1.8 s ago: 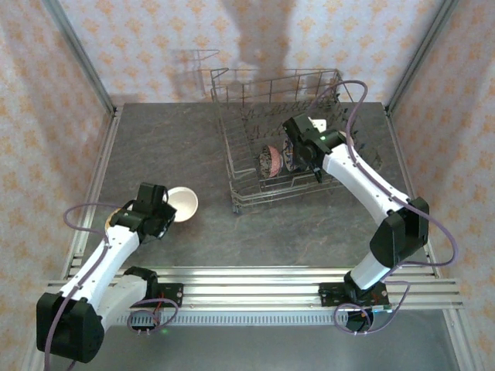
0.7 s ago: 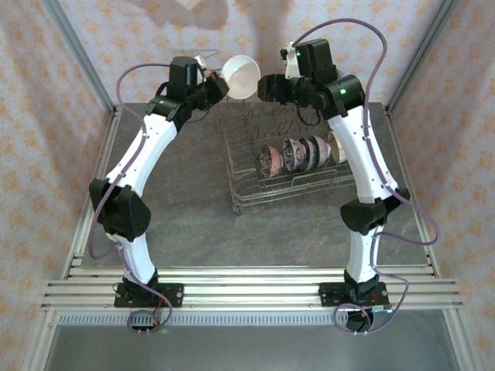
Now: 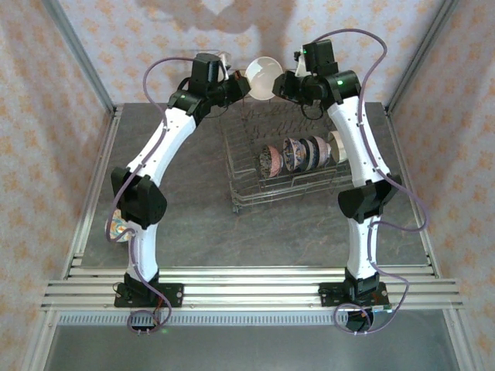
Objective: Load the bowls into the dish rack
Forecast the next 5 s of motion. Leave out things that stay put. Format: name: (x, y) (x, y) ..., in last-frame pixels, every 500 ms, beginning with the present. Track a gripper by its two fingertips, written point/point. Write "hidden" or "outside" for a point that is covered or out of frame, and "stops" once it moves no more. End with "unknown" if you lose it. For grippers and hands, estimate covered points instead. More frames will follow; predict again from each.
orange bowl with white interior: (265, 78) (269, 81) (273, 83) (295, 84) (327, 94) (337, 96) (335, 95) (327, 96) (325, 99) (322, 103) (321, 106)
robot's left gripper: (248, 85)/(248, 85) (251, 88)/(251, 88) (250, 91)/(258, 87) (225, 95)/(237, 87) (206, 94)/(217, 85) (201, 95)/(211, 85) (202, 98)/(212, 89) (207, 103)/(217, 94) stops
robot's right gripper: (276, 90)/(284, 92) (280, 91)/(283, 92) (289, 92)/(289, 92) (313, 93)/(313, 93) (338, 103)/(338, 103) (348, 105)/(348, 105) (342, 102)/(342, 102) (335, 106)/(335, 106) (331, 104)/(332, 105) (325, 106)/(332, 110) (316, 106)/(332, 112)

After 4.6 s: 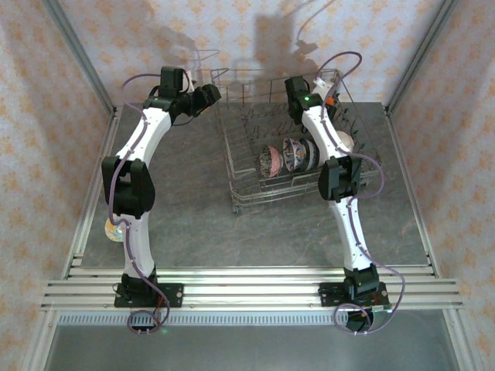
yellow and blue floral bowl: (123, 225) (123, 225) (123, 225) hidden (126, 225) (126, 225) (127, 225) (129, 224) (132, 223) (135, 221) (140, 214)
robot's left gripper: (209, 104)/(219, 96) (208, 105)/(219, 96) (206, 108)/(217, 99) (187, 119)/(201, 109) (149, 174)/(164, 160) (132, 224)/(144, 206) (138, 220)/(145, 210) (141, 213)/(143, 211) (140, 208)/(140, 208) (141, 204)/(141, 204) (141, 201)/(141, 201)
robot's right gripper: (323, 106)/(333, 111) (315, 105)/(332, 111) (317, 88)/(337, 94) (319, 112)/(340, 115) (313, 119)/(335, 122) (307, 126)/(328, 129) (305, 129)/(326, 132) (302, 133)/(322, 136) (300, 133)/(320, 135) (295, 131)/(314, 134) (291, 132)/(309, 135)

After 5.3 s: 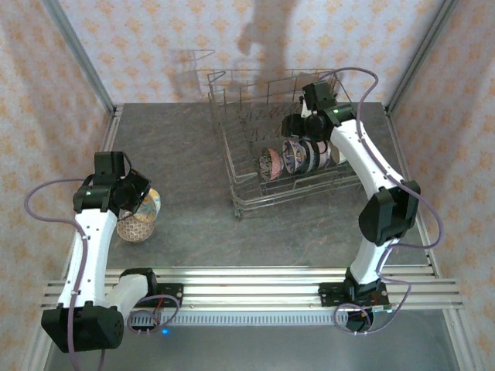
yellow and blue floral bowl: (145, 205) (167, 170) (190, 139) (198, 130) (200, 125) (201, 122) (202, 122) (214, 112) (259, 90) (292, 92) (300, 98)
robot's left gripper: (146, 189)/(146, 189) (166, 155)/(166, 155) (189, 121)/(189, 121) (195, 114)/(195, 114) (195, 110)/(195, 110) (197, 107)/(197, 107) (200, 107)/(200, 107) (193, 99)/(201, 81) (179, 95)/(195, 78) (196, 111)/(214, 102) (195, 114)/(212, 106)
robot's right gripper: (287, 131)/(304, 133) (264, 128)/(281, 126) (222, 144)/(237, 137) (206, 138)/(220, 132) (207, 132)/(219, 128) (209, 127)/(216, 125) (217, 123)/(217, 123) (225, 112)/(225, 112) (279, 96)/(279, 96) (301, 95)/(301, 95) (307, 105)/(307, 105)

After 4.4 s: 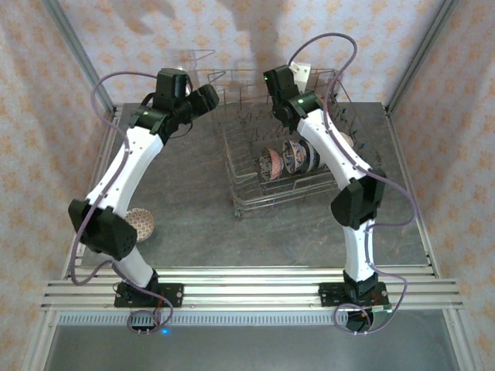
yellow and blue floral bowl: (291, 91) (298, 97) (303, 103) (299, 109) (295, 113) (292, 116) stops
robot's left gripper: (193, 106)/(212, 95) (194, 111)/(211, 104) (196, 111)/(212, 104) (197, 113)/(213, 106) (195, 116)/(210, 109) (190, 127)/(206, 119) (175, 137)/(191, 126) (140, 189)/(160, 173) (134, 218)/(149, 201) (142, 220)/(151, 209) (146, 217)/(149, 213)
robot's right gripper: (300, 94)/(300, 94) (306, 104)/(306, 104) (308, 104)/(308, 104) (304, 109)/(304, 109) (294, 113)/(304, 115) (287, 111)/(308, 114) (297, 93)/(325, 98) (294, 125)/(323, 126) (293, 120)/(323, 119) (290, 121)/(319, 120) (289, 121)/(317, 120)

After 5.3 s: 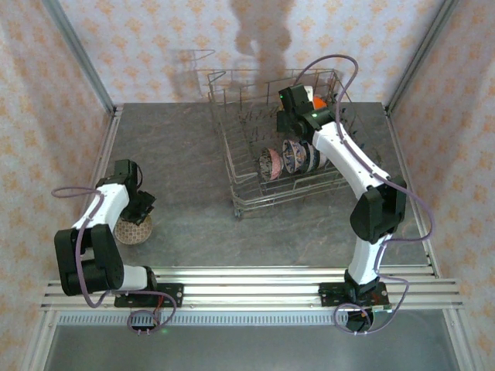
brown lattice-patterned bowl: (133, 227) (148, 212) (171, 170) (195, 143) (211, 133) (217, 128) (220, 124) (226, 122) (235, 118) (252, 109) (268, 102)
robot's left gripper: (146, 216)/(148, 214) (154, 196)/(154, 195) (170, 146)/(170, 146) (197, 121)/(197, 120) (213, 115)/(213, 115) (217, 110)/(218, 109) (221, 106)/(221, 106) (224, 108)/(227, 103) (222, 106)/(230, 89) (200, 99)/(210, 83) (192, 121)/(202, 110)
robot's right gripper: (288, 121)/(317, 120) (284, 117)/(309, 116) (249, 124)/(269, 121) (220, 144)/(234, 139) (220, 140)/(230, 137) (227, 130)/(234, 128) (234, 124)/(235, 124) (238, 123)/(238, 123) (252, 119)/(252, 119) (274, 113)/(274, 113) (280, 103)/(280, 103)

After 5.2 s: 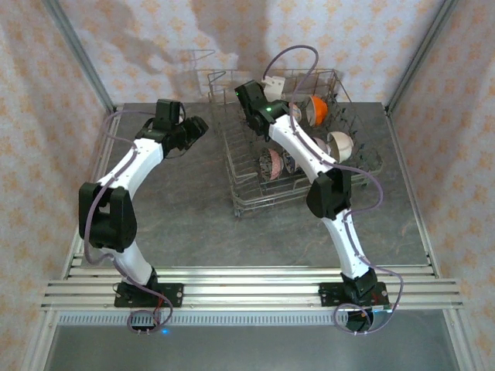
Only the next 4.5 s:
brown lattice-patterned bowl: (272, 100) (281, 104) (283, 105) (284, 108) (281, 116) (277, 123) (276, 124) (276, 125) (276, 125) (268, 126)
wire dish rack: (291, 143) (291, 143) (294, 143) (300, 144) (302, 145) (302, 145) (302, 145) (302, 145) (302, 145) (292, 145)
robot's left gripper: (196, 136)/(205, 127) (206, 153)/(215, 147) (213, 157)/(222, 152) (223, 162)/(232, 158) (218, 162)/(227, 158) (214, 158)/(224, 154) (211, 132)/(223, 127) (231, 135)/(243, 130) (239, 132)/(241, 131) (230, 133)/(230, 133)
robot's right gripper: (281, 104)/(281, 104) (287, 105)/(287, 105) (287, 108)/(287, 108) (289, 110)/(289, 110) (285, 117)/(286, 117) (274, 117)/(291, 118) (275, 102)/(299, 103) (299, 108)/(324, 109) (320, 119)/(346, 122) (337, 117)/(363, 124)

